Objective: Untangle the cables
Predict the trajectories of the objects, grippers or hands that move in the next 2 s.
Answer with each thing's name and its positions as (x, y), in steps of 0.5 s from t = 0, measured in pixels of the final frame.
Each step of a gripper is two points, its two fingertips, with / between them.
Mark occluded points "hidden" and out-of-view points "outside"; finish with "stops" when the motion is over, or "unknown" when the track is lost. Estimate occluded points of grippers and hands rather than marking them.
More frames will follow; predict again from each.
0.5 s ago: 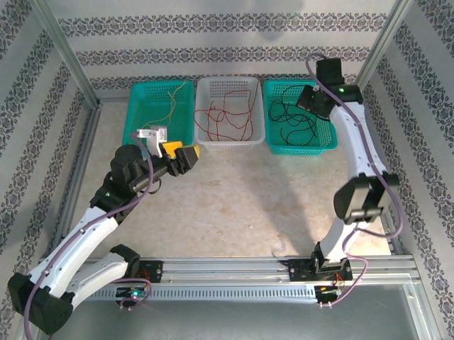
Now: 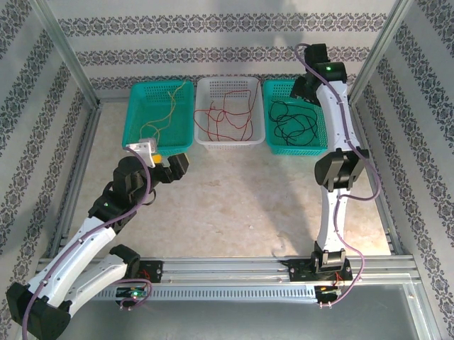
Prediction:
robot's left gripper: (161, 156)/(184, 155) (132, 157)/(159, 153) (121, 163)/(146, 159) (128, 160)/(153, 158) (132, 158)/(156, 158)
robot's right gripper: (299, 95)/(318, 102) (297, 130)/(323, 138) (307, 153)/(333, 156) (293, 162)/(317, 162) (296, 155)/(320, 156)

